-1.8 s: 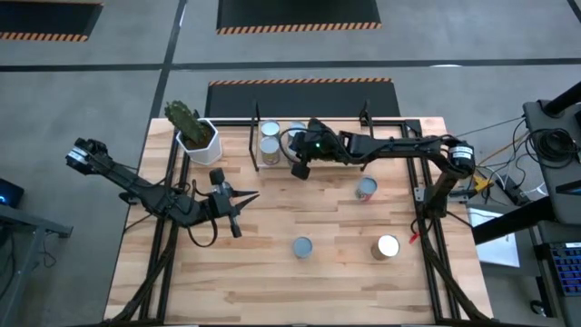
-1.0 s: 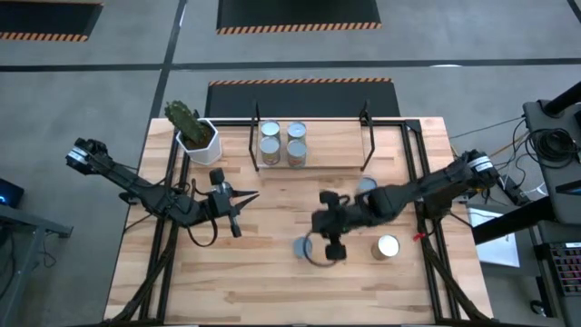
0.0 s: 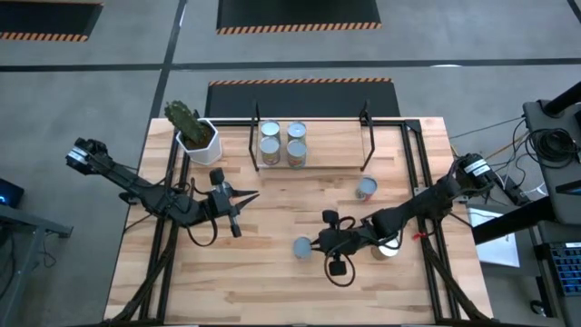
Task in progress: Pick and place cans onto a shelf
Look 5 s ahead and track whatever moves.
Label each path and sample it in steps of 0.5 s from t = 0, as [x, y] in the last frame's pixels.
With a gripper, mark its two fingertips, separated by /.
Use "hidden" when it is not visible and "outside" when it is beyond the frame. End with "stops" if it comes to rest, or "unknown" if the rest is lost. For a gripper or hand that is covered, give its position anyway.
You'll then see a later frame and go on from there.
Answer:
short blue can: [302, 248] [302, 248] [302, 248] [302, 248] [304, 242] [310, 211] [318, 177] [322, 155] stops
robot's right gripper: [311, 249]/[310, 246] [308, 255]/[307, 234] [302, 259]/[301, 235] [302, 257]/[301, 235] [302, 256]/[301, 236] [306, 240]/[306, 222] [320, 168]/[326, 153] [318, 160]/[325, 147] [317, 161]/[324, 147] [316, 157]/[324, 141] [320, 171]/[323, 162]

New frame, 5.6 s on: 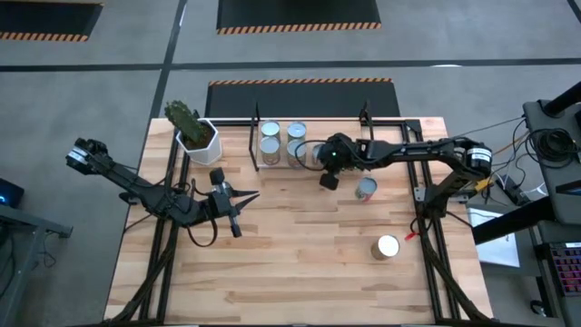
red and white can: [365, 189] [365, 189] [365, 189] [365, 189] [365, 189] [365, 189] [365, 189] [359, 189] [346, 188] [342, 152] [345, 152]
robot's right gripper: [321, 162]/[321, 162] [326, 166]/[326, 166] [355, 185]/[355, 185] [366, 187]/[367, 183] [365, 195]/[372, 178] [365, 190]/[375, 173] [360, 191]/[371, 174] [361, 191]/[369, 179] [343, 191]/[351, 177] [340, 160]/[346, 146] [342, 157]/[348, 144]

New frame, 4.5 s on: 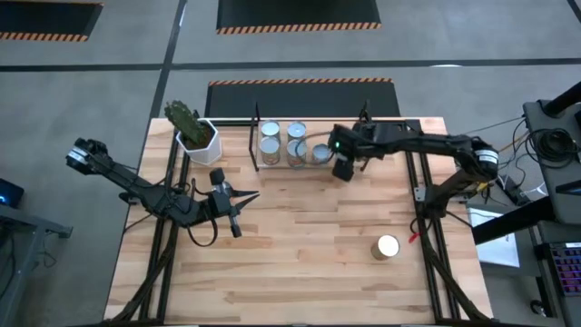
robot's right gripper: [340, 160]/[346, 146] [342, 157]/[348, 144] [341, 159]/[348, 143] [341, 159]/[348, 143] [342, 157]/[349, 142] [341, 157]/[349, 142] [340, 157]/[349, 141] [338, 153]/[347, 136] [334, 175]/[341, 153] [340, 213]/[344, 190] [370, 247]/[378, 227]

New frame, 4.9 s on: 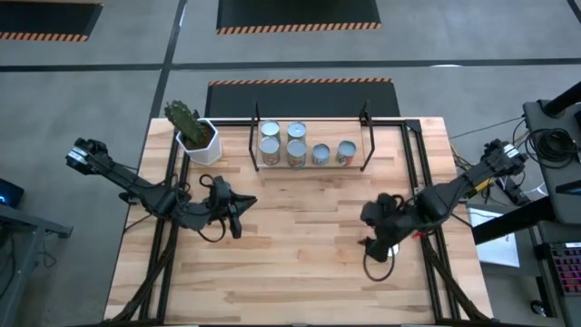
tall orange-brown can: [385, 248] hidden hidden hidden hidden hidden hidden hidden [389, 245] hidden [341, 217]
robot's right gripper: [359, 242]/[364, 222] [386, 252]/[398, 234] [383, 253]/[396, 236] [383, 253]/[395, 236] [389, 254]/[402, 237] [389, 254]/[402, 237] [392, 255]/[405, 237] [414, 267]/[412, 244] [405, 255]/[397, 235] [398, 253]/[392, 236] [352, 246]/[353, 226]

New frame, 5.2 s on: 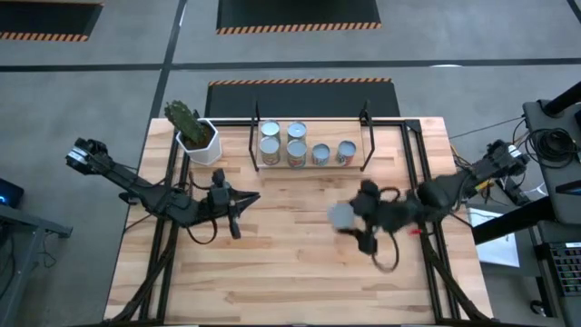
tall orange-brown can: [341, 217] [322, 140] [315, 95] [312, 98] [322, 108] [326, 115] [322, 117] [321, 121] stops
robot's left gripper: [259, 194]/[260, 195] [256, 183]/[256, 184] [255, 182]/[256, 182] [256, 176]/[256, 177] [256, 176]/[256, 176] [256, 176]/[256, 176] [256, 176]/[256, 176] [256, 176]/[256, 176] [256, 176]/[256, 176] [255, 174]/[256, 175] [251, 168]/[252, 169]
robot's right gripper: [340, 229]/[342, 209] [316, 149]/[323, 132] [309, 101]/[319, 86] [308, 103]/[317, 89] [316, 113]/[326, 102] [320, 119]/[331, 110] [316, 121]/[327, 112] [315, 124]/[325, 115] [318, 124]/[330, 114] [332, 119]/[342, 110] [333, 112]/[335, 111]

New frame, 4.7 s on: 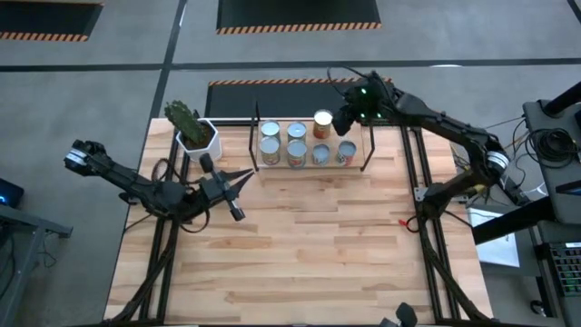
tall orange-brown can: [322, 124] [322, 124] [321, 124] [321, 124] [319, 124] [315, 124] [314, 124] [313, 123] [311, 123] [307, 123] [304, 123]
robot's right gripper: [334, 115]/[340, 109] [334, 118]/[334, 118] [324, 118]/[324, 118] [323, 118]/[323, 117] [320, 118]/[320, 118] [313, 116]/[313, 116] [325, 113]/[325, 113] [329, 121]/[329, 121] [326, 118]/[326, 118] [319, 114]/[319, 114] [318, 112]/[319, 112]

